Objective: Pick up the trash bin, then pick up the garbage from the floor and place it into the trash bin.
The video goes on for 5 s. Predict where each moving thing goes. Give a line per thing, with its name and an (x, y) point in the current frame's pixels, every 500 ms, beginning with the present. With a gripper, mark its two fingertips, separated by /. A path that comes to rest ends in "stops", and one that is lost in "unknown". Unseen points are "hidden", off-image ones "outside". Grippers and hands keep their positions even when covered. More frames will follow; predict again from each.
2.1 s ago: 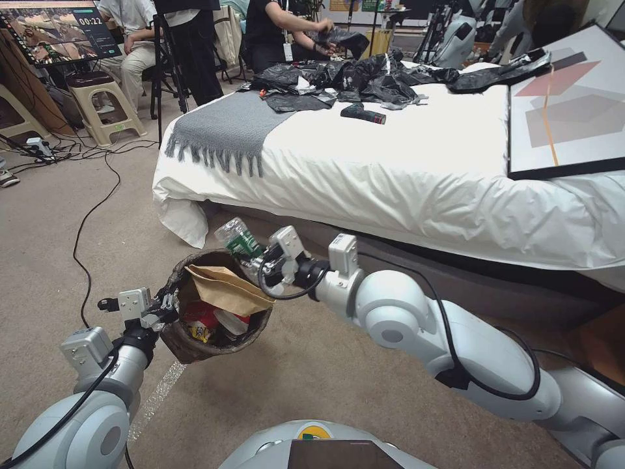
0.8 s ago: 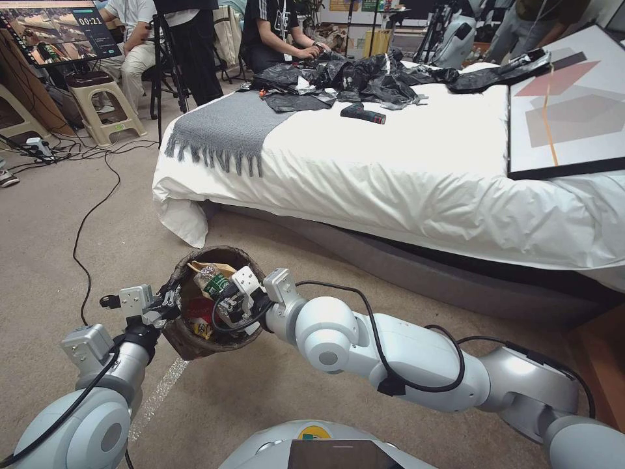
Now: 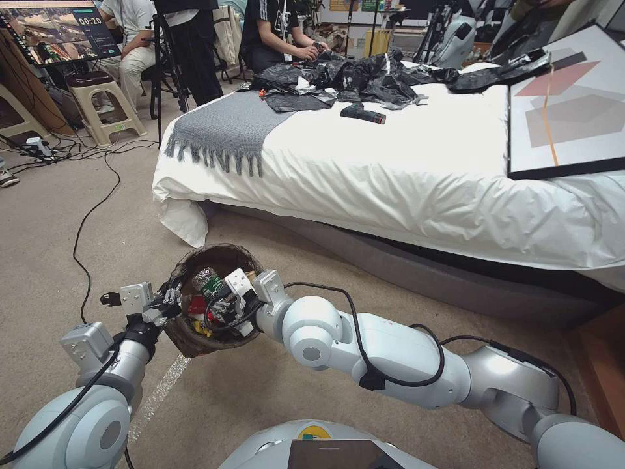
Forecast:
clear plastic bottle with green label: (216, 290) (209, 308) (214, 324) (219, 331) (218, 333) (215, 335) stops
brown paper bag: (223, 292) (221, 297) (221, 298) (221, 300) (219, 301) (218, 304) stops
robot's right gripper: (221, 291)/(204, 304) (232, 284)/(194, 312) (232, 283)/(194, 311) (287, 208)/(249, 231) (334, 195)/(295, 216) (414, 199)/(369, 211) (448, 229)/(398, 234) (460, 242)/(409, 244) (460, 242)/(410, 245) (459, 244)/(409, 247) (454, 248)/(406, 250)

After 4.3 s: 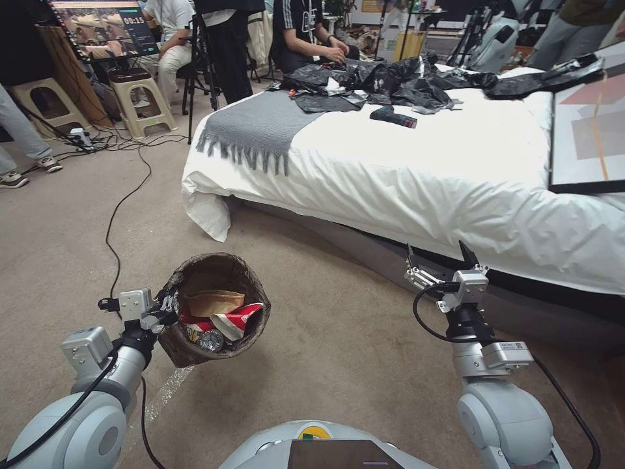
robot's right gripper: (460, 243)/(410, 246) (457, 246)/(408, 248) (451, 249)/(404, 251) stops

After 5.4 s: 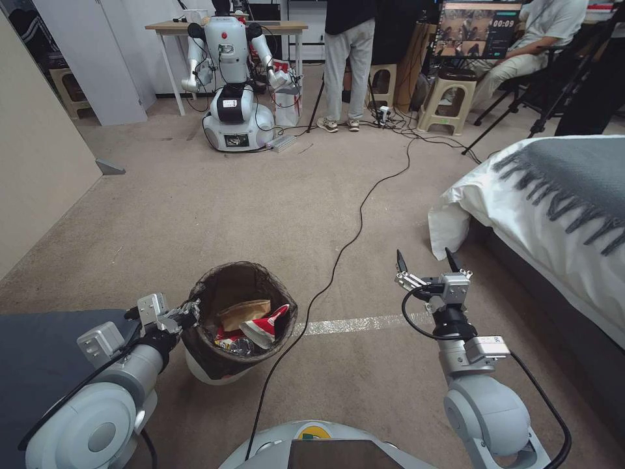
trash bin with dark liner: (237, 322) (246, 315) (244, 306) (243, 312) (250, 319) (256, 326) (255, 332) (247, 334) (239, 339) (230, 341) (230, 341)
clear plastic bottle with green label: (240, 345) (249, 337) (247, 331) (245, 334) (254, 339) (259, 344) (259, 347) (251, 349) (238, 362) (227, 367) (227, 368)
brown paper bag: (244, 316) (252, 308) (249, 300) (246, 306) (254, 313) (259, 319) (258, 326) (253, 327) (247, 333) (241, 329) (241, 327)
red and white paper cup: (259, 329) (269, 320) (266, 313) (264, 318) (270, 325) (275, 330) (275, 332) (268, 331) (261, 339) (235, 340) (234, 343)
yellow snack wrapper: (225, 344) (233, 335) (231, 327) (231, 330) (239, 337) (244, 343) (243, 347) (236, 349) (223, 362) (212, 365) (212, 366)
robot's left gripper: (199, 293)/(202, 292) (208, 284)/(211, 283) (207, 274)/(210, 273) (209, 279)/(212, 278) (219, 287)/(222, 286) (230, 294)/(232, 292) (226, 301)/(229, 300) (212, 305)/(214, 304) (198, 307)/(209, 303) (178, 297)/(212, 288) (158, 283)/(202, 275)

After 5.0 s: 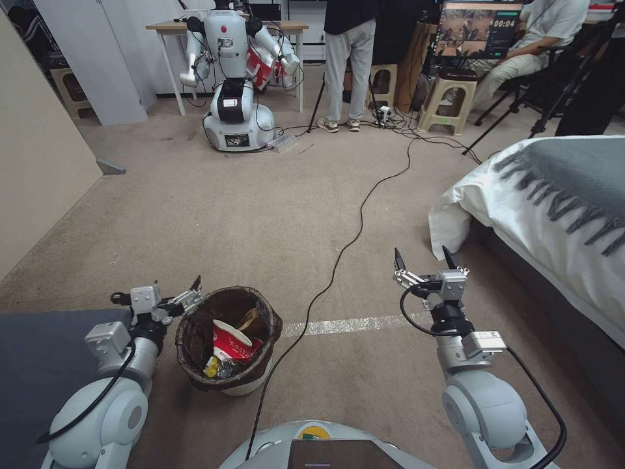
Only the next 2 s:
robot's left gripper: (158, 283)/(202, 275) (133, 286)/(187, 284) (127, 291)/(184, 289) stops
robot's right gripper: (443, 248)/(397, 250) (457, 256)/(409, 255) (463, 264)/(412, 263) stops

